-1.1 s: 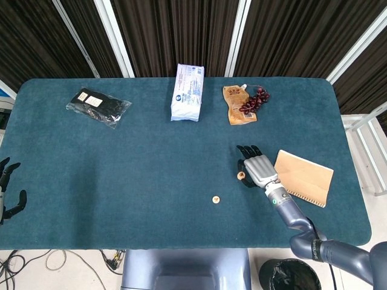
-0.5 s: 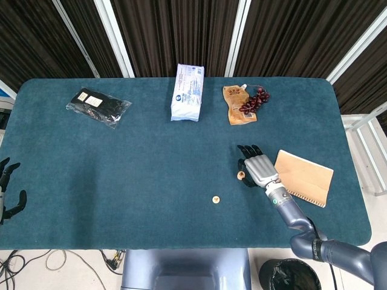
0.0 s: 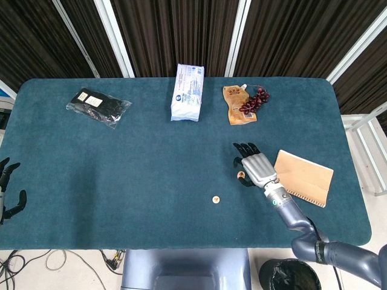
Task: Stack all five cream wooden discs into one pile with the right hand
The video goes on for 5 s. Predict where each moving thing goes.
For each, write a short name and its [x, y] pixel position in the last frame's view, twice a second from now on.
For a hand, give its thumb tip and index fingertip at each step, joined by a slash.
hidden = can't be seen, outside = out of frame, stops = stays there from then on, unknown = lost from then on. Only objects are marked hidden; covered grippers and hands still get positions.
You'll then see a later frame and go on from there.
cream wooden disc: [216, 199] [216, 199] [216, 199] [216, 199] [216, 199] [216, 199] [216, 199] [216, 200] [217, 201] [219, 198] [228, 185]
right robot hand: [239, 178]/[235, 167] [227, 191]/[219, 177] [221, 199]/[212, 186] [217, 204]/[209, 192] [218, 204]/[212, 194] [218, 203]/[214, 195] [218, 203]/[214, 195] [218, 203]/[214, 196] [218, 204]/[215, 197] [221, 201]/[217, 193] [230, 189]/[227, 181]

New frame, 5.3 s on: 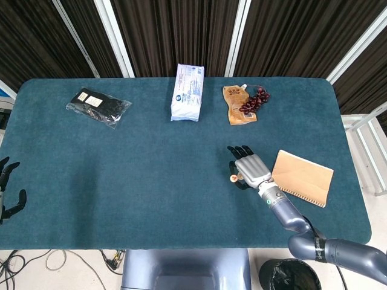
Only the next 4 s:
cream wooden disc: [233, 178] [238, 174] [241, 174] stops
right robot hand: [235, 182]/[232, 174] [239, 178]/[238, 170] [242, 178]/[240, 170] [243, 178]/[241, 170] [243, 178]/[241, 170] [243, 178]/[241, 170] [243, 178]/[240, 167] [252, 171]/[246, 151] [282, 179]/[280, 147]

